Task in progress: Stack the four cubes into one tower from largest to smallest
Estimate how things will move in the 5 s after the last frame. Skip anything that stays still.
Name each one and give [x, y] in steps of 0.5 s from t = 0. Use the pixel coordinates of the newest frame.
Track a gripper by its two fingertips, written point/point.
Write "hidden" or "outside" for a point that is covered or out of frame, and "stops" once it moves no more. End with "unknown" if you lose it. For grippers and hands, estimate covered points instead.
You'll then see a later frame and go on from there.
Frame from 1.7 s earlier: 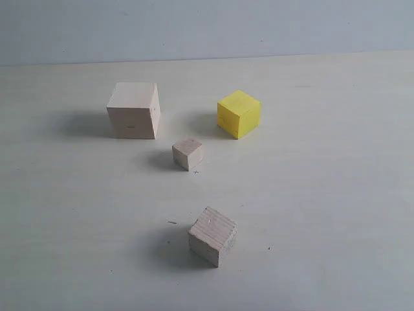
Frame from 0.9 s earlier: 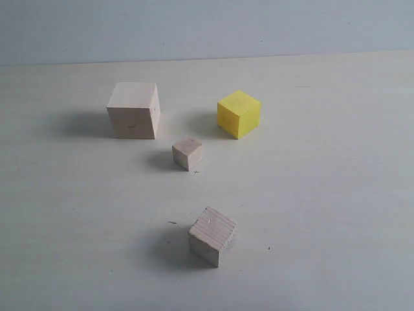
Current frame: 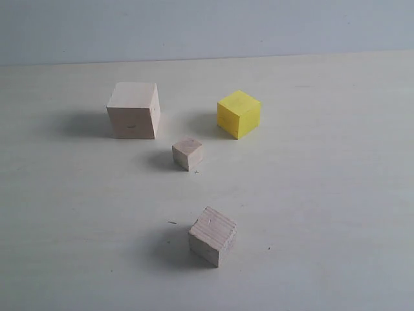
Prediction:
small wooden cube: [188, 154] [188, 154] [188, 154] [188, 154] [188, 154] [188, 154] [188, 154] [188, 154] [195, 154] [223, 156] [285, 157]
robot's left gripper: outside outside [47, 87]/[48, 87] [61, 45]/[61, 45] [66, 81]/[66, 81] [55, 90]/[55, 90] [51, 107]/[51, 107] [52, 110]/[52, 110] [52, 110]/[52, 110] [52, 109]/[53, 109] [53, 100]/[54, 100]
robot's right gripper: outside outside [346, 164]/[346, 164] [352, 129]/[352, 129] [300, 103]/[300, 103] [194, 110]/[207, 100] [169, 144]/[191, 122] [173, 152]/[195, 131] [180, 160]/[195, 146] [221, 169]/[237, 154] [268, 162]/[291, 151]

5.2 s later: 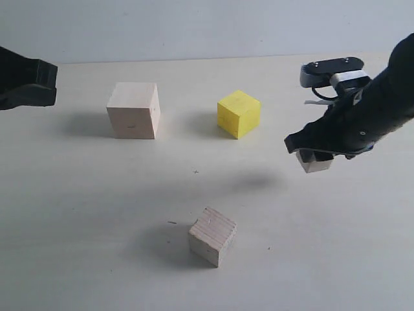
small wooden cube: [314, 157] [320, 158] [324, 159] stops
large wooden cube: [134, 110] [134, 110] [134, 110] [134, 110] [134, 110] [134, 110] [134, 110] [134, 110] [134, 111] [129, 115] [165, 137]
robot's left gripper: [54, 95]/[55, 95] [56, 117]/[57, 117] [57, 112]/[58, 112] [58, 97]/[59, 97] [61, 80]/[92, 81] [101, 64]/[143, 62] [105, 81]/[145, 79] [104, 87]/[154, 83] [108, 91]/[158, 92] [108, 102]/[148, 105] [151, 130]/[195, 136]
robot's right gripper: [301, 159]/[327, 153] [305, 166]/[330, 161] [312, 162]/[338, 158] [303, 167]/[361, 163] [316, 85]/[383, 87] [328, 80]/[401, 82] [331, 89]/[404, 88] stops

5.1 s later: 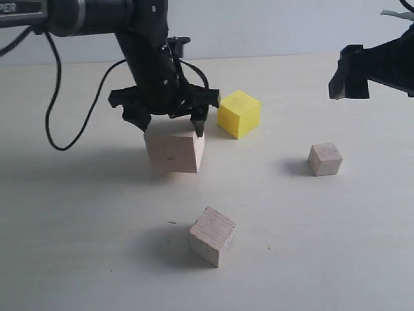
large wooden cube: [175, 142] [171, 147] [166, 151] [168, 150] stops
robot's left gripper: [152, 132]/[199, 134] [139, 147]/[188, 138] [139, 144]/[187, 138] [145, 147]/[192, 143] [142, 148]/[197, 143] [139, 116]/[201, 109] [101, 80]/[102, 80] outside outside outside outside
robot's right gripper: [331, 92]/[404, 90] [330, 94]/[403, 92] [330, 94]/[403, 92] [329, 92]/[402, 91] [329, 92]/[402, 91] [329, 92]/[402, 91] [303, 78]/[369, 71] [274, 89]/[326, 78] [242, 44]/[284, 23] [216, 99]/[248, 74] [219, 109]/[250, 83]

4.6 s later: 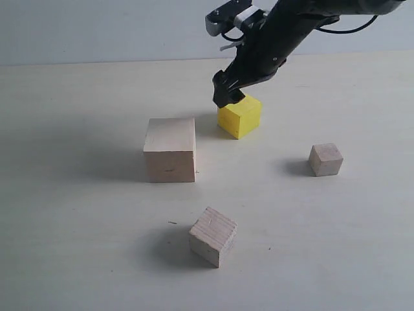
yellow cube: [239, 114] [239, 114] [239, 114] [241, 116] [226, 77] [184, 81] [172, 89] [171, 104] [170, 111] [169, 115] [168, 116]
robot's right gripper: [218, 105]/[249, 79] [221, 110]/[250, 84] [224, 123]/[252, 97] [232, 117]/[254, 102] [227, 66]/[245, 44] [181, 86]/[179, 53] [174, 89]/[178, 56] [170, 111]/[176, 82] [170, 117]/[175, 87] [168, 121]/[174, 90] [167, 123]/[173, 93]

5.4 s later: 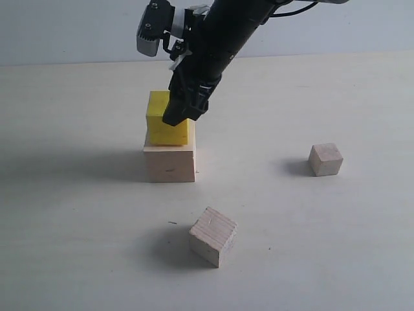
medium wooden cube: [213, 236] [213, 236] [213, 236] [213, 236] [213, 236] [213, 236] [213, 236] [213, 236] [212, 236] [226, 189] [255, 56]
robot's left gripper: outside outside outside outside outside outside [7, 181]/[8, 181] [12, 174]/[13, 175] [13, 173]/[14, 173] [14, 172]/[15, 172] [12, 177]/[13, 177]
robot's right gripper: [167, 123]/[173, 93] [167, 124]/[172, 93] [165, 125]/[171, 92] [164, 121]/[171, 87] [168, 10]/[174, 1] [237, 132]/[238, 132] [210, 221]/[222, 203] [199, 253]/[230, 213] [200, 257]/[230, 221] [209, 243]/[230, 214] [252, 58]/[279, 31]

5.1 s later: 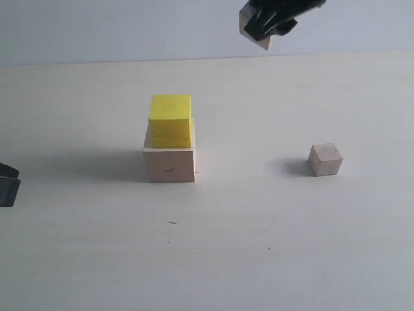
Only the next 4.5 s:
medium wooden cube: [262, 23] [216, 50] [193, 69] [187, 34] [181, 45] [172, 78] [172, 83] [170, 83] [168, 85] [172, 89]
robot's left gripper: [15, 180]/[16, 180] [13, 197]/[14, 197] [12, 198]/[13, 199] [16, 203]/[17, 203] [20, 207]/[20, 207] stops
robot's right gripper: [252, 35]/[276, 7] [212, 67]/[212, 34] [199, 88]/[196, 57] [188, 52]/[194, 22] [183, 63]/[187, 36] [175, 95]/[178, 69] [173, 98]/[177, 72] [170, 99]/[175, 73] [172, 104]/[176, 77] [175, 102]/[175, 74]

